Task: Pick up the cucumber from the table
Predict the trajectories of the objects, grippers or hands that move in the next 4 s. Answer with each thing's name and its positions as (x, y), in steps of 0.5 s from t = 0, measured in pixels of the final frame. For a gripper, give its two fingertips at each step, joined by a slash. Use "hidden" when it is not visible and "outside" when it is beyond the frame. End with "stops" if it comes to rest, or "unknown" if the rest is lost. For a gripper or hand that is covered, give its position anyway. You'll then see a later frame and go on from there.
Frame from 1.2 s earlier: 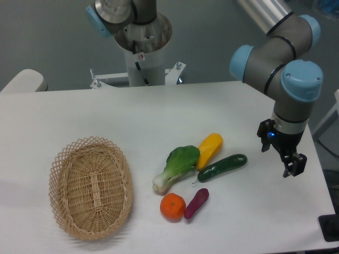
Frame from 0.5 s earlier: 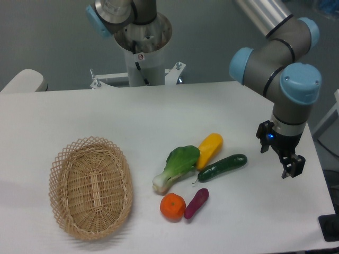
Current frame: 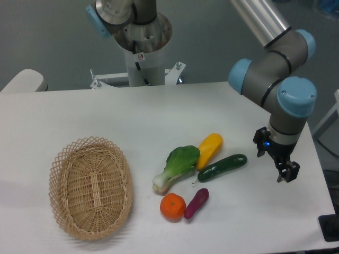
dark green cucumber: (222, 167) (222, 167) (222, 167) (222, 167) (223, 168) (225, 171) (209, 183) (193, 195) (178, 206)
gripper: (280, 179)/(261, 157) (271, 173)/(254, 151) (252, 169)/(237, 147) (242, 169)/(228, 147) (236, 167)/(229, 155) (241, 164)/(240, 162) (267, 165)/(266, 163) (231, 185)/(229, 183) (190, 196)/(188, 194)

